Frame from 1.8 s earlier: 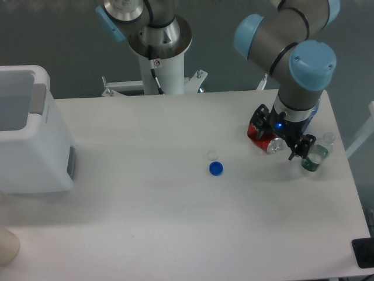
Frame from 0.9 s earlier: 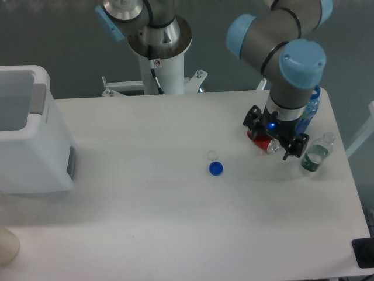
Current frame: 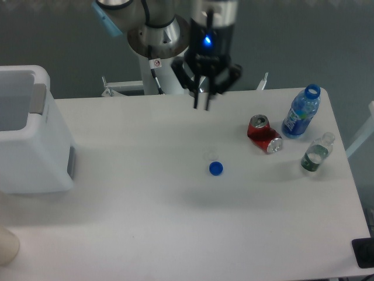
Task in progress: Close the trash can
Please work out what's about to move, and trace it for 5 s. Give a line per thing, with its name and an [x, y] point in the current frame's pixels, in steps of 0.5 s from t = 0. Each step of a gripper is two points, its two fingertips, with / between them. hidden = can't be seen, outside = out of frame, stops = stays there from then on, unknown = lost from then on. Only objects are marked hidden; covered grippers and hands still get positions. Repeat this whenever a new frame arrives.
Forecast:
gripper: [199, 105]/[191, 103] [124, 77]/[124, 77] [56, 47]/[56, 47] outside outside outside outside outside outside outside outside

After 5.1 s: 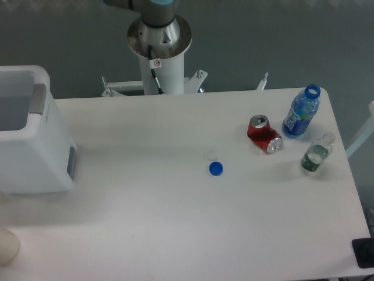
white trash can lid: hidden hidden hidden hidden hidden hidden [2, 88] [4, 93] [7, 98] hidden hidden
gripper: outside outside outside outside outside outside outside [5, 88]/[5, 88] [15, 94]/[15, 94] [25, 97]/[25, 97] [28, 95]/[28, 95]

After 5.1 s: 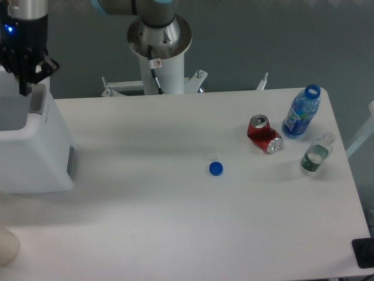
gripper: [27, 93]/[27, 93] outside outside outside outside outside outside outside outside outside outside

